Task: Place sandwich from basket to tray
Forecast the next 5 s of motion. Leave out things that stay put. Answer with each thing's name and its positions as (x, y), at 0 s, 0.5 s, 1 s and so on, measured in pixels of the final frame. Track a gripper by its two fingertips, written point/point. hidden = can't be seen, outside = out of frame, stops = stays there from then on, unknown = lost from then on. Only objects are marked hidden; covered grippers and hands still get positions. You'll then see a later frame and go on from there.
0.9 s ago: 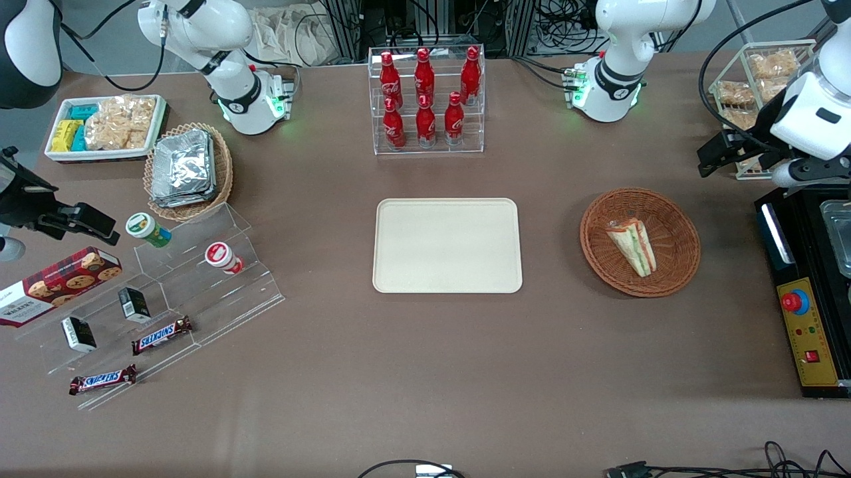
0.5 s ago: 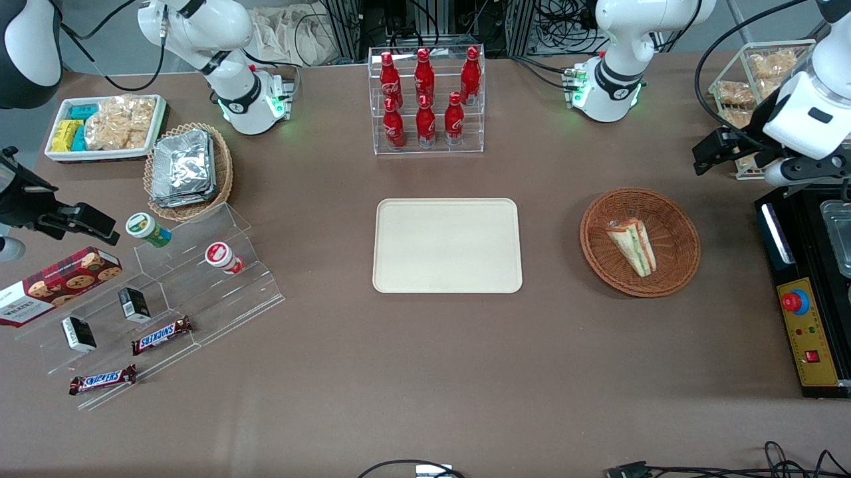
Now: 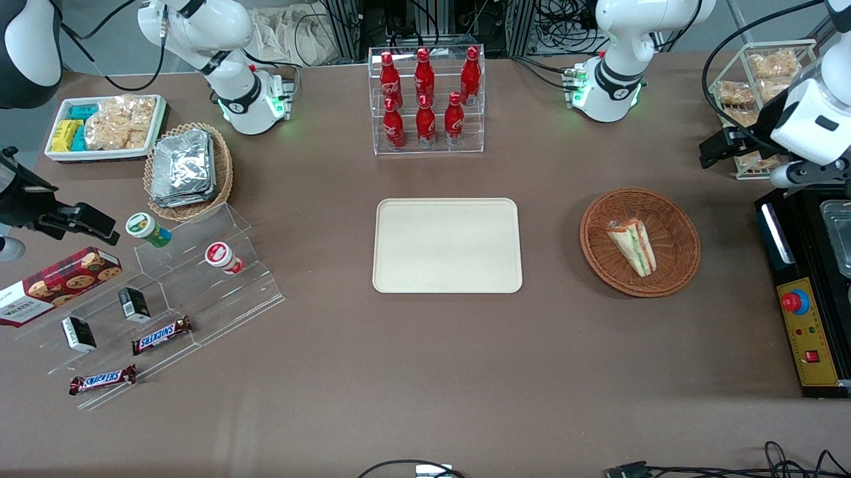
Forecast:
wrapped triangular sandwich: (633, 246) (633, 246) (633, 246) (633, 245) (650, 225) (667, 204) (660, 189) (604, 188) (536, 208) (488, 234) (490, 245)
gripper: (704, 163)/(758, 154) (690, 194)/(731, 179) (647, 226)/(679, 207) (628, 247)/(656, 229) (624, 247)/(641, 236) (638, 231)/(648, 225) (696, 168)/(705, 165) (626, 165)/(636, 164) (498, 176)/(507, 174) (479, 223)/(486, 222) (487, 240)/(494, 240)

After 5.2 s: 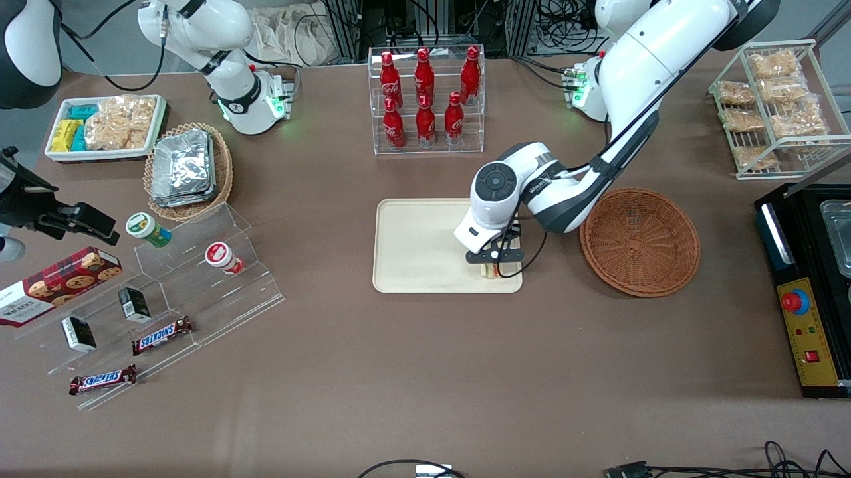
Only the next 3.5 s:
gripper: (487, 242)/(494, 242) (483, 242)/(500, 242) (481, 250)/(519, 246) (547, 246)/(595, 234) (657, 238)/(710, 228) (714, 226)/(771, 218) (762, 206)/(822, 196) (756, 198)/(815, 187)

